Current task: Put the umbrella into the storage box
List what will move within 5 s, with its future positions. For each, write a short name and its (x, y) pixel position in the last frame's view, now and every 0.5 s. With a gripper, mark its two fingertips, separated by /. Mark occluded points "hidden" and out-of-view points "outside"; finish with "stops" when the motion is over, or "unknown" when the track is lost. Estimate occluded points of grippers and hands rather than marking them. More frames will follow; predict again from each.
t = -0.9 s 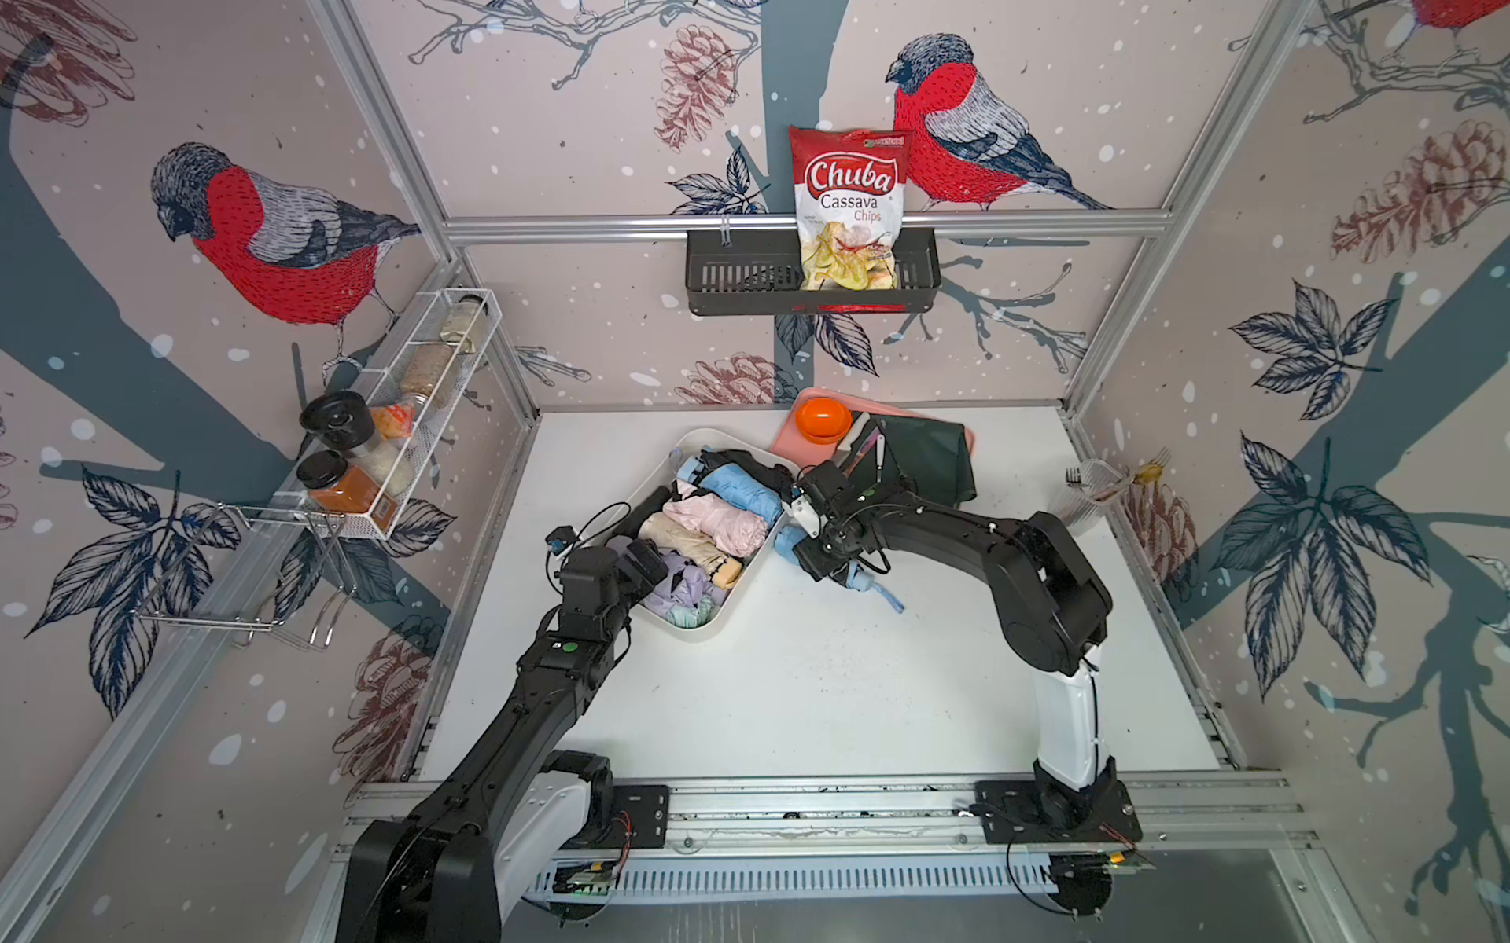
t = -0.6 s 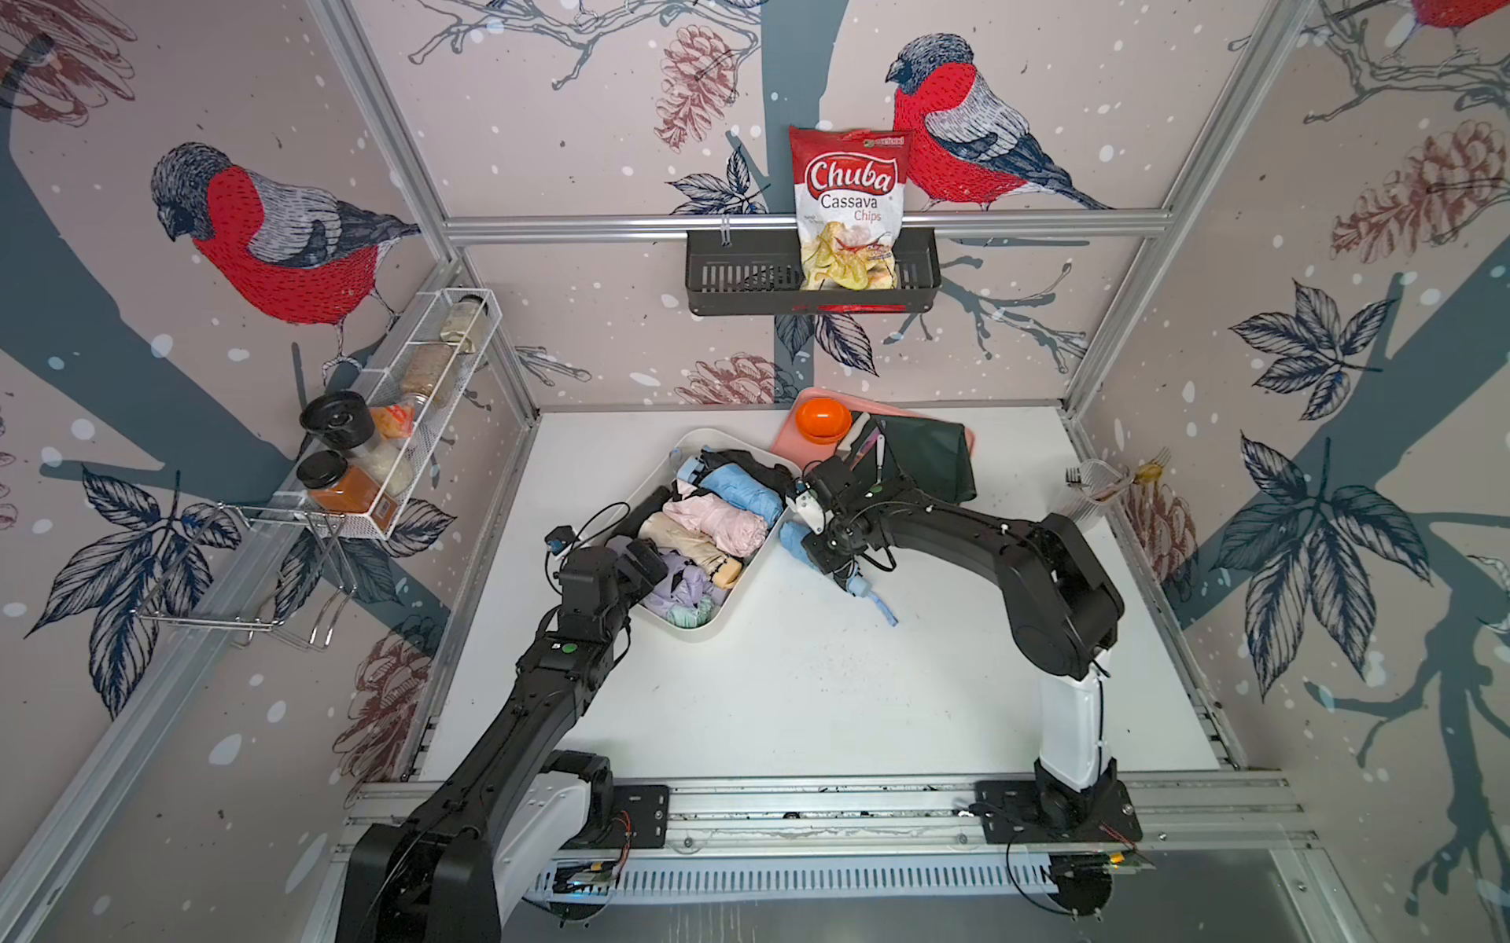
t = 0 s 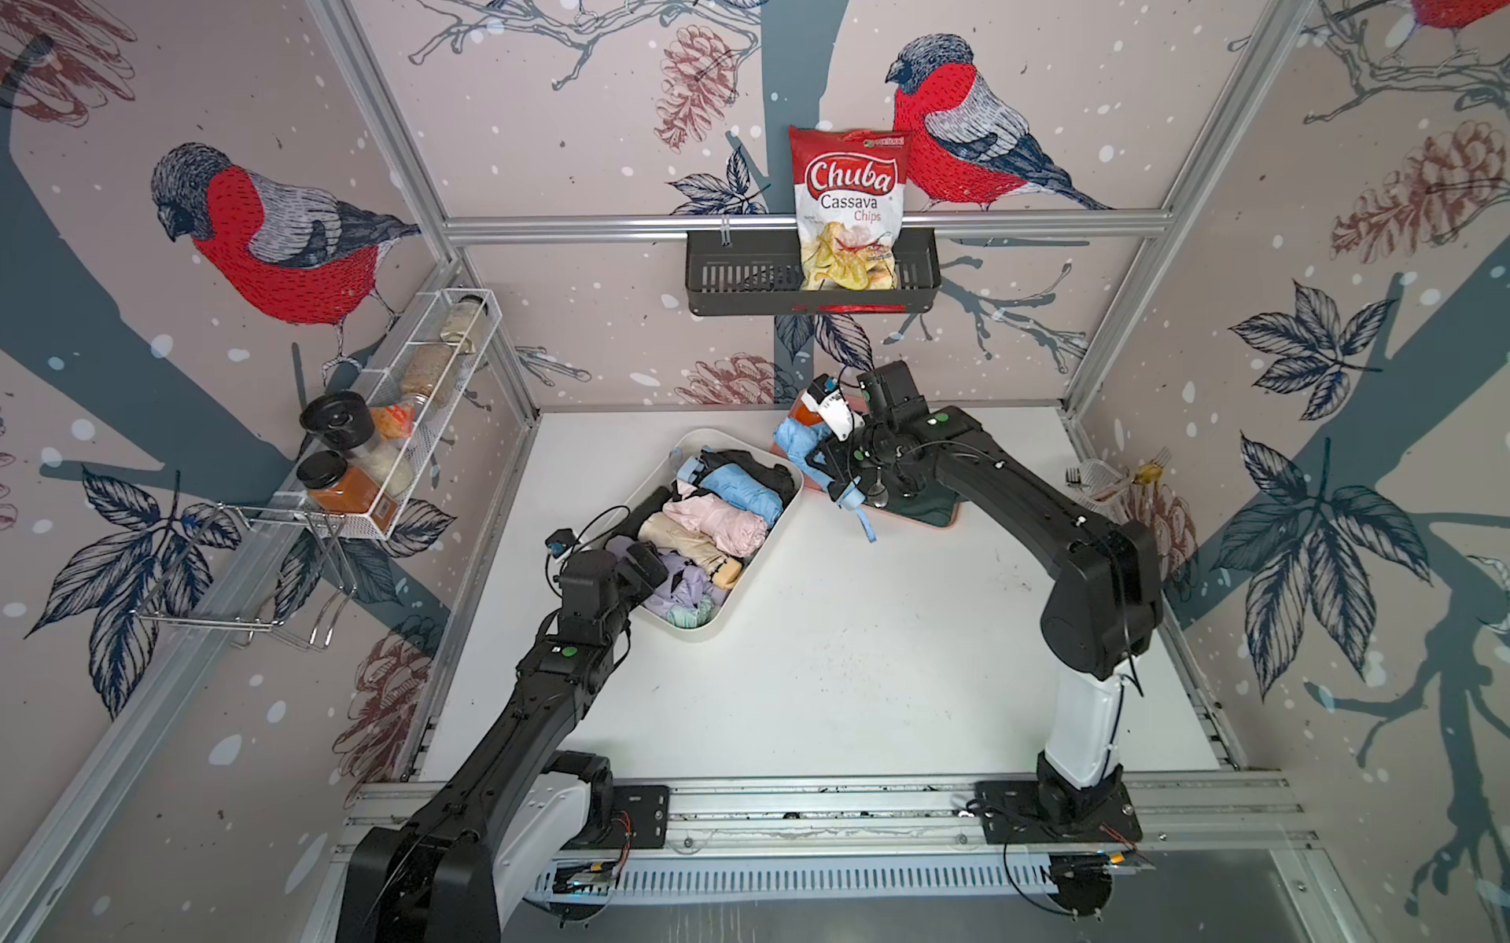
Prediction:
light blue folded umbrella: (816, 460) (781, 438) (764, 443) (755, 455) stops
robot's left gripper: (607, 579)/(652, 544) (609, 579)/(653, 545) (610, 578)/(654, 543) (611, 577)/(655, 543) (613, 576)/(657, 542) (613, 576)/(657, 542) (613, 576)/(657, 542) (613, 576)/(657, 542) (613, 575)/(656, 542) (600, 570)/(644, 535) (563, 567)/(614, 532)
robot's right gripper: (807, 461)/(818, 452) (772, 441)/(781, 433) (757, 446)/(765, 440) (741, 463)/(751, 454) (740, 458)/(759, 444) (741, 458)/(758, 446) (754, 457)/(761, 454) (746, 468)/(751, 465) (743, 467)/(759, 459) (763, 453)/(799, 437) (880, 495)/(935, 493)

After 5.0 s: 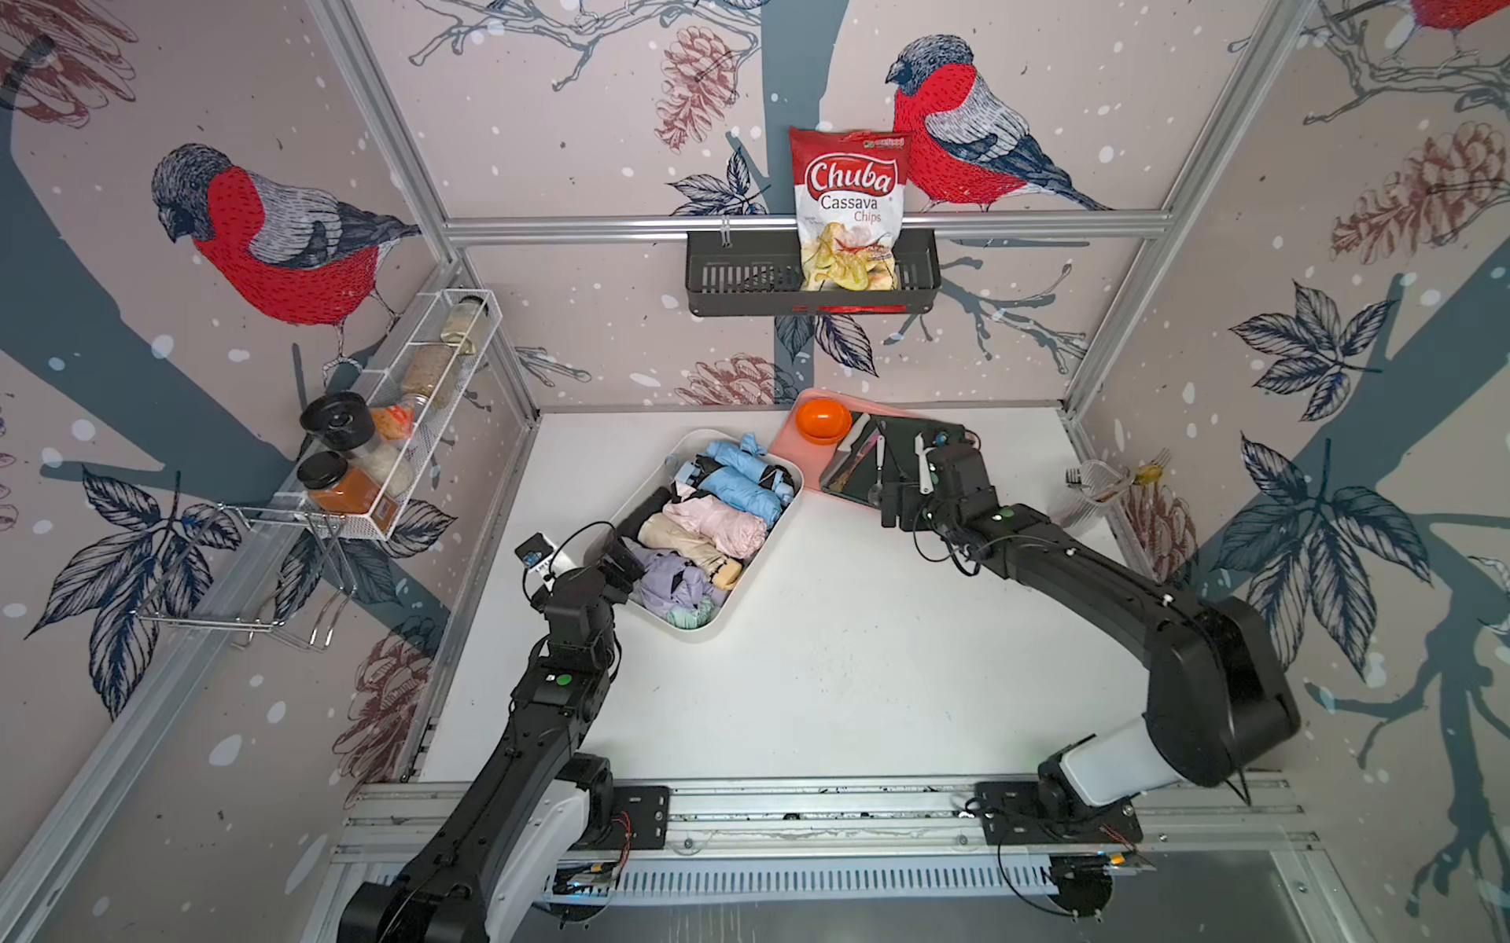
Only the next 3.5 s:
robot's left gripper: (563, 567)/(614, 532) (544, 547)/(604, 520) (553, 525)/(614, 508) (556, 519)/(619, 506) (556, 545)/(620, 533) (564, 550)/(625, 537) (566, 534)/(625, 521) (563, 536)/(622, 521)
robot's right gripper: (880, 495)/(935, 493) (1002, 516)/(1061, 541) (1044, 540)/(1104, 571) (1036, 531)/(1096, 556) (1015, 528)/(1073, 546) (1007, 520)/(1066, 533) stops

